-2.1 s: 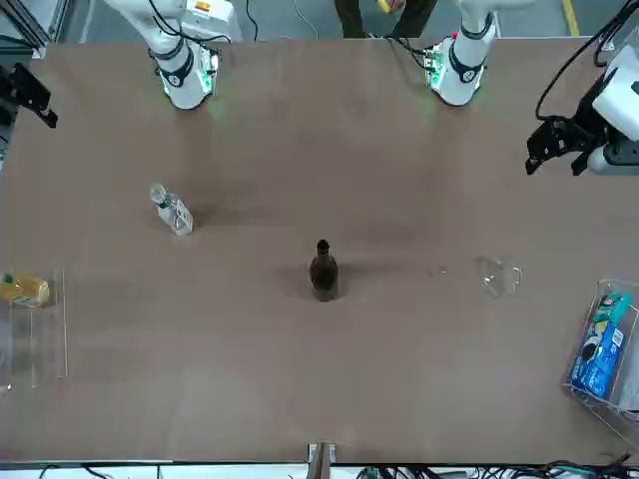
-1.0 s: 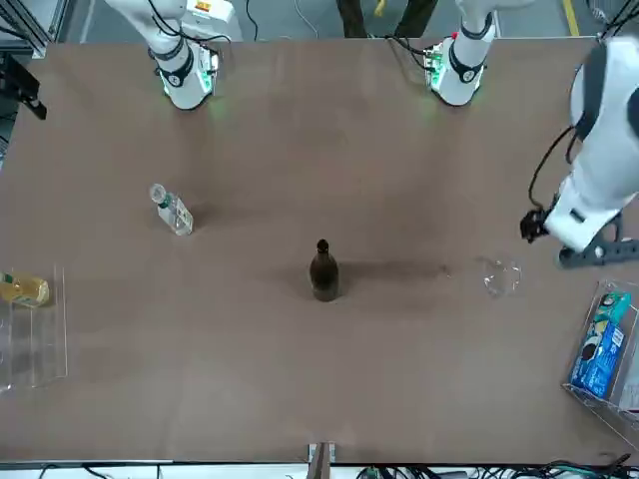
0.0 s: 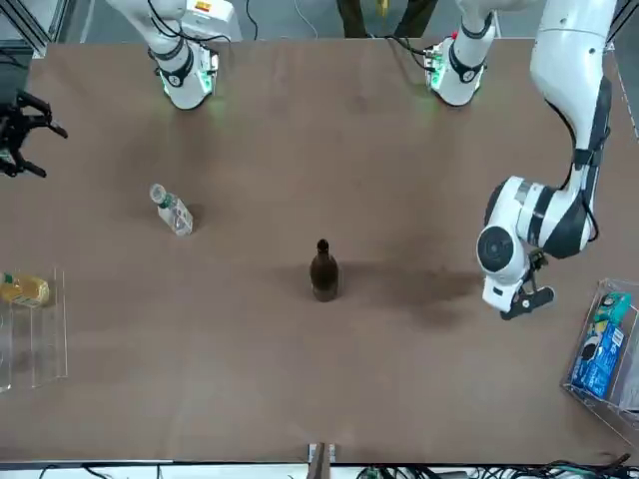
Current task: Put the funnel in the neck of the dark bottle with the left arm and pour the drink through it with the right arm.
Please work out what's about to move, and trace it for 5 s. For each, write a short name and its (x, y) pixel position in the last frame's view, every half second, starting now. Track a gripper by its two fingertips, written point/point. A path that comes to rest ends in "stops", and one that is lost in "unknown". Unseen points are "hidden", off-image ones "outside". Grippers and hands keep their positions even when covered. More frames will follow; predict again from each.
clear glass funnel: hidden hidden hidden hidden (455, 268) (398, 237) (345, 222) (327, 231) (326, 231) (323, 226) (327, 224)
left gripper: (67, 136)/(46, 176) (103, 158)/(91, 202) (137, 181)/(130, 219) (153, 187)/(147, 224) (160, 188)/(156, 228) (165, 191)/(161, 231) (170, 194)/(167, 234) (175, 198)/(172, 234) (179, 200)/(177, 230) stops
right gripper: (496, 273)/(519, 282) (496, 272)/(509, 278) (500, 274)/(508, 278) (497, 273)/(504, 277) (476, 258)/(483, 262) (415, 226)/(422, 229) (364, 213)/(369, 216) (349, 226)/(354, 228) stops

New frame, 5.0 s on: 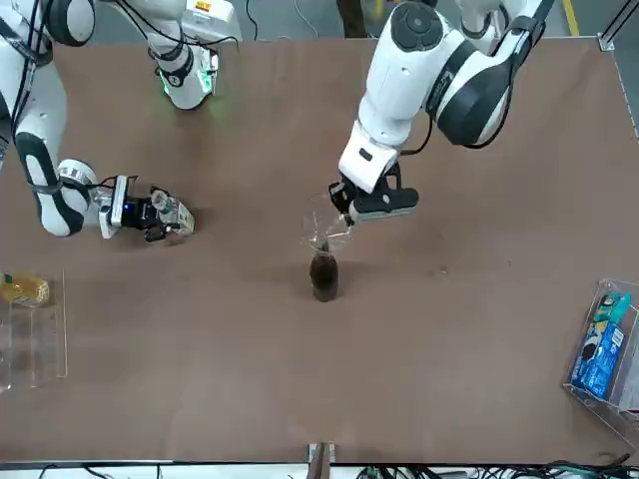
clear plastic drink bottle: (174, 215) (167, 215) (143, 207) (118, 192) (114, 179) (125, 167) (139, 157) (161, 151) (190, 138) (223, 122) (246, 110)
left gripper: (180, 202)/(180, 227) (173, 202)/(172, 228) (149, 194)/(148, 221) (124, 177)/(124, 207) (122, 163)/(116, 195) (136, 153)/(121, 183) (152, 143)/(129, 171) (174, 137)/(149, 160) (205, 125)/(178, 139) (237, 108)/(210, 117) (260, 98)/(232, 104)
right gripper: (347, 224)/(352, 226) (345, 221)/(350, 223) (337, 224)/(361, 220) (359, 232)/(400, 237) (366, 232)/(403, 251) (367, 230)/(390, 261) (364, 226)/(373, 269) (346, 218)/(343, 268) (334, 215)/(330, 269) (326, 217)/(320, 266) (320, 217)/(313, 260)

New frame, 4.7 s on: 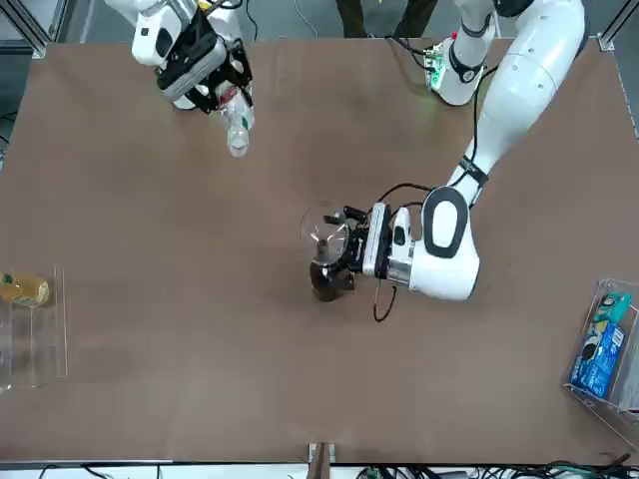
clear plastic drink bottle: (237, 115) (252, 106) (267, 104) (280, 120) (293, 145) (303, 159) (304, 159) (307, 159) (313, 161) (318, 162) (322, 163)
left gripper: (250, 102)/(223, 109) (266, 95)/(239, 101) (282, 93)/(254, 98) (294, 108)/(267, 112) (306, 131)/(280, 134) (315, 143)/(290, 146) (316, 143)/(291, 146) (320, 143)/(294, 146) (326, 144)/(300, 148) (331, 147)/(306, 151) (335, 151)/(311, 152)
right gripper: (323, 219)/(316, 264) (317, 216)/(311, 258) (313, 217)/(307, 253) (313, 225)/(307, 250) (314, 232)/(310, 248) (315, 236)/(313, 249) stops

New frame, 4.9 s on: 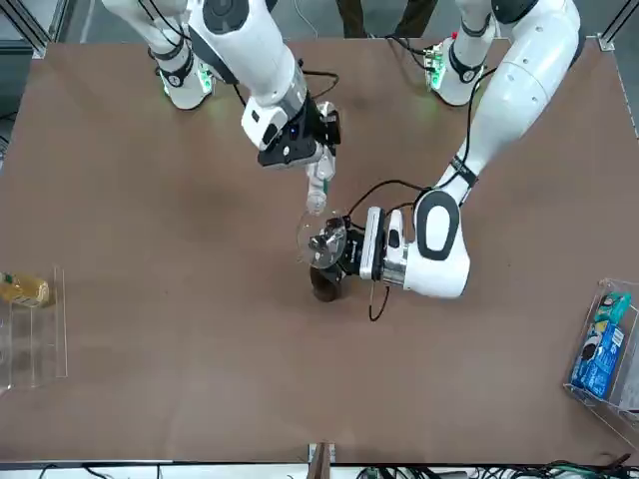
clear plastic drink bottle: (321, 164) (325, 162) (319, 164) (302, 171) (284, 178) (236, 190) (168, 205) (112, 217) (103, 218) (112, 217) (146, 211)
left gripper: (334, 151)/(310, 153) (338, 151)/(314, 151) (333, 153)/(308, 152) (315, 157)/(290, 158) (297, 162)/(271, 163) (249, 173)/(223, 180) (182, 188)/(154, 203) (126, 201)/(100, 224) (115, 202)/(101, 234) (122, 203)/(116, 236) (153, 201)/(150, 227)
right gripper: (310, 237)/(309, 249) (310, 237)/(309, 249) (311, 236)/(309, 251) (313, 231)/(311, 257) (316, 226)/(312, 263) (345, 233)/(341, 276) (392, 246)/(390, 293) (434, 253)/(437, 300) (455, 233)/(479, 270) (475, 213)/(513, 235) (493, 196)/(536, 200)

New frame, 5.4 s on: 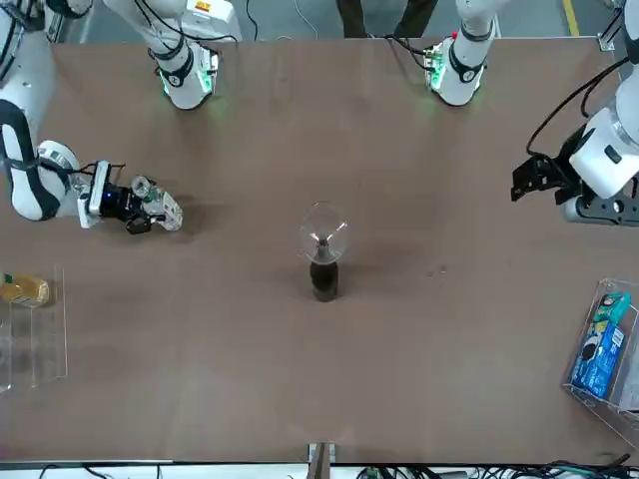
clear plastic drink bottle: (160, 206) (160, 208) (161, 211) (163, 213) stops
left gripper: (165, 194)/(165, 219) (165, 195)/(164, 220) (166, 199)/(165, 224) (168, 201)/(166, 227) (169, 204)/(166, 230) (170, 206)/(167, 234) (170, 203)/(166, 237) (166, 199)/(162, 238) (158, 194)/(152, 237) (144, 186)/(137, 223) (118, 178)/(111, 217)
right gripper: (513, 201)/(557, 204) (530, 187)/(577, 190) (539, 169)/(586, 172) (540, 173)/(587, 175) (545, 178)/(591, 177) (550, 183)/(596, 180) stops

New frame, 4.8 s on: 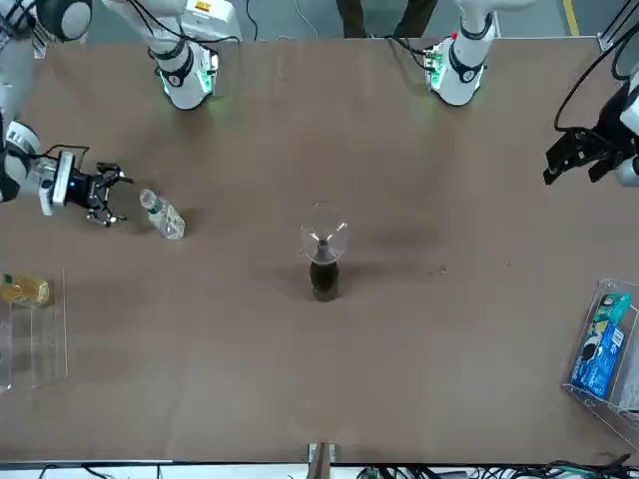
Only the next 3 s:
left gripper: (134, 182)/(127, 219) (95, 172)/(87, 214) (81, 153)/(62, 187) (67, 135)/(37, 160) (60, 121)/(22, 129) (51, 120)/(41, 127) (51, 114)/(48, 122)

